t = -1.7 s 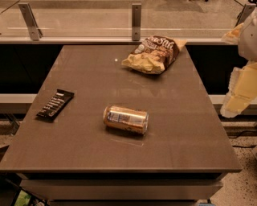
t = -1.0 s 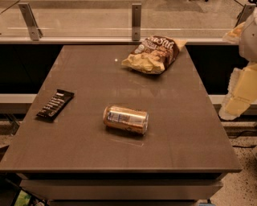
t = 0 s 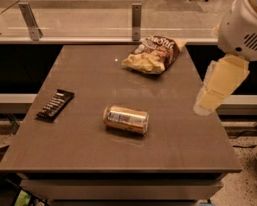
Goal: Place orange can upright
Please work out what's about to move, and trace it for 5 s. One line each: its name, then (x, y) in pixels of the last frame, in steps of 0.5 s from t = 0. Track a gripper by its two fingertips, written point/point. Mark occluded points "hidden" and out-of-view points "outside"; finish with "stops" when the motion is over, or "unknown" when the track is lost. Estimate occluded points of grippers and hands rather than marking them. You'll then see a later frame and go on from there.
robot gripper: (201, 112)/(213, 32) (185, 114)/(198, 36) (171, 119)/(183, 44) (159, 125)/(170, 53) (149, 129)/(159, 62) (143, 134)/(152, 68) (137, 139)/(145, 75) (131, 144)/(139, 81) (126, 148)/(133, 86) (120, 152)/(127, 90) (120, 145)/(125, 101)

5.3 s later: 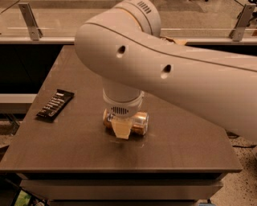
orange can: (126, 121) (126, 122) (126, 122) (128, 119) (134, 111) (141, 101) (147, 89) (153, 78) (154, 74) (152, 73) (145, 73)
robot gripper: (122, 136)/(126, 110) (123, 135)/(126, 113) (123, 133)/(126, 113) (124, 130)/(128, 110) (130, 122)/(135, 102) (136, 112)/(142, 91) (142, 99)/(147, 78) (149, 89)/(153, 67) (150, 84)/(155, 63) (148, 83)/(153, 62) (141, 82)/(147, 61)

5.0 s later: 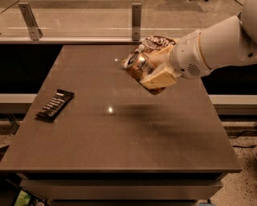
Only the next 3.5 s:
orange can: (145, 73) (135, 76) (126, 80) (117, 83) (114, 89) (116, 94) (121, 97) (123, 96)
robot gripper: (141, 82)/(147, 61) (131, 85)/(138, 64) (122, 89)/(130, 68) (114, 93)/(124, 72) (111, 100)/(121, 79) (112, 105)/(123, 85) (116, 106)/(128, 88) (118, 105)/(130, 88)

